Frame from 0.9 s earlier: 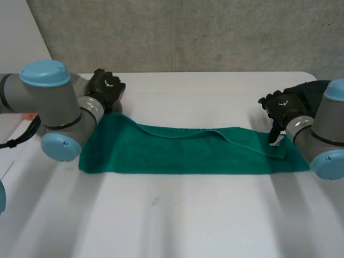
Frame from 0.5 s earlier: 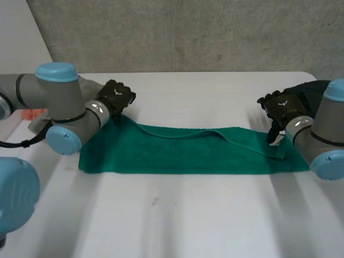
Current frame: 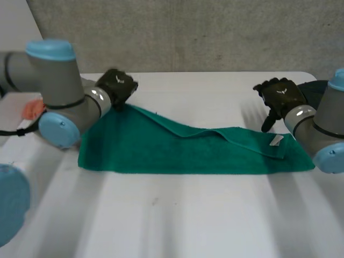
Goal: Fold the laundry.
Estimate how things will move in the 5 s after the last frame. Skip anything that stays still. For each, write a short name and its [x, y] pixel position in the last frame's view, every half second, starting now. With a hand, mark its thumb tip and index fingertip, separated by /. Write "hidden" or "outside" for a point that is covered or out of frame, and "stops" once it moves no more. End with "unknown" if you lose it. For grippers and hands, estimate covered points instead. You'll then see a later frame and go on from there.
green towel: [181, 146] [183, 134] [184, 121] [187, 108] [194, 96] [206, 90] [191, 28] [199, 99] [194, 124] [191, 126] [190, 127]
grey towel: [80, 116] [80, 116] [80, 116] [80, 116] [80, 116] [80, 116] [80, 116] [80, 116] [81, 116] [72, 117] [60, 116]
left robot hand: [119, 109]/[134, 90] [122, 109]/[134, 91] [124, 109]/[134, 91] [123, 104]/[131, 87] [104, 78]/[113, 65] [92, 74]/[103, 62] outside [118, 147]/[127, 132] [95, 128]/[110, 102] [68, 106]/[79, 82] [54, 101]/[60, 81]
right robot hand: [264, 130]/[254, 88] [256, 129]/[248, 95] [248, 128]/[243, 101] [248, 122]/[245, 102] [286, 93]/[282, 78] [326, 80]/[318, 67] outside [286, 135]/[278, 116] [289, 139]/[280, 119] [285, 136]/[275, 116] [283, 135]/[273, 116]

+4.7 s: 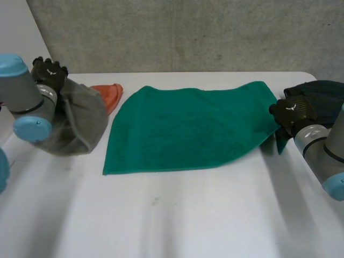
green towel: [190, 127] [190, 127] [190, 126] [189, 119] [199, 115] [204, 115] [189, 106] [182, 40] [181, 106] [185, 114] [191, 123]
grey towel: [68, 118] [55, 114] [43, 111] [45, 114] stops
left robot hand: [58, 98]/[66, 75] [51, 104]/[57, 85] [52, 114]/[57, 95] [107, 150]/[116, 111] [150, 171]/[150, 132] [103, 119]/[102, 103] [98, 83]/[104, 67] [82, 44]/[88, 31] [101, 124]/[110, 105] [103, 123]/[113, 105] [112, 119]/[122, 101]
right robot hand: [282, 134]/[273, 115] [283, 135]/[273, 116] [282, 130]/[272, 111] [270, 84]/[262, 67] [255, 33]/[251, 18] [286, 71]/[279, 57] [270, 86]/[265, 73] [276, 49]/[273, 34] [272, 131]/[265, 116] [281, 134]/[276, 122] [283, 122]/[277, 105]

